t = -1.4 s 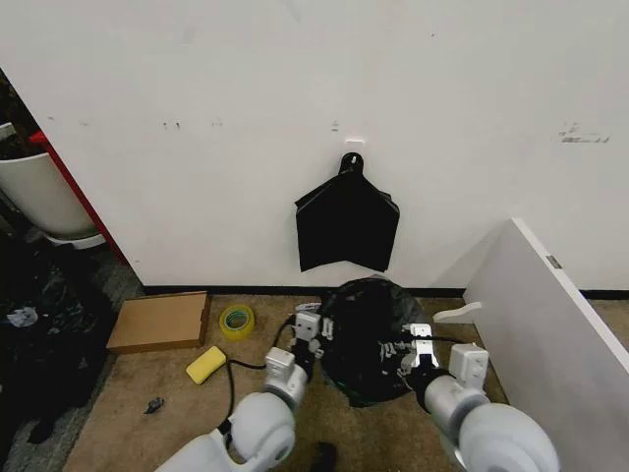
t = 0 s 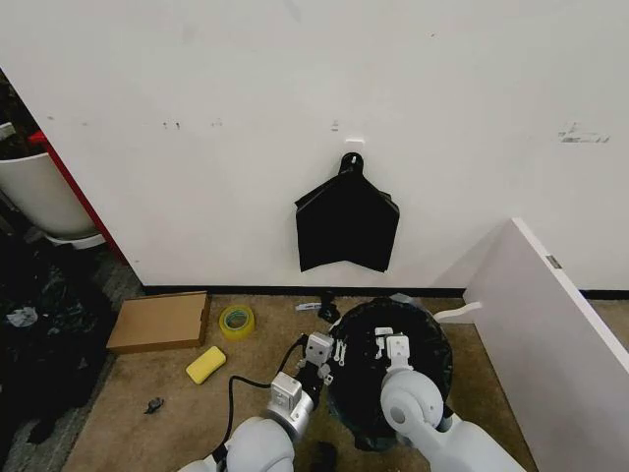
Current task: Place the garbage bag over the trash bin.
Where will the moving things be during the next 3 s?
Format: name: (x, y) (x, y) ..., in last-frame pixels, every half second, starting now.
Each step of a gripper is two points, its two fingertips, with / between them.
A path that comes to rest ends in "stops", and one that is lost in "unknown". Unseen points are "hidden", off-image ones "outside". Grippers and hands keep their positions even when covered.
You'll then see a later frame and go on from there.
black garbage bag: (388, 372) (359, 354) (330, 337) (323, 342) (321, 351) stops
pale green trash bin: (387, 375) (359, 357) (331, 340) (323, 345) (320, 353) stops
robot's left gripper: (346, 322)/(348, 323) (335, 313)/(337, 313) (292, 308)/(293, 308) (278, 326)/(279, 326) (272, 332)/(286, 326) (249, 308)/(284, 307) (211, 321)/(260, 327)
robot's right gripper: (376, 347)/(375, 347) (372, 345)/(371, 346) (372, 303)/(350, 306) (404, 310)/(362, 314) (407, 314)/(365, 317) (422, 307)/(378, 309) (479, 329)/(426, 329)

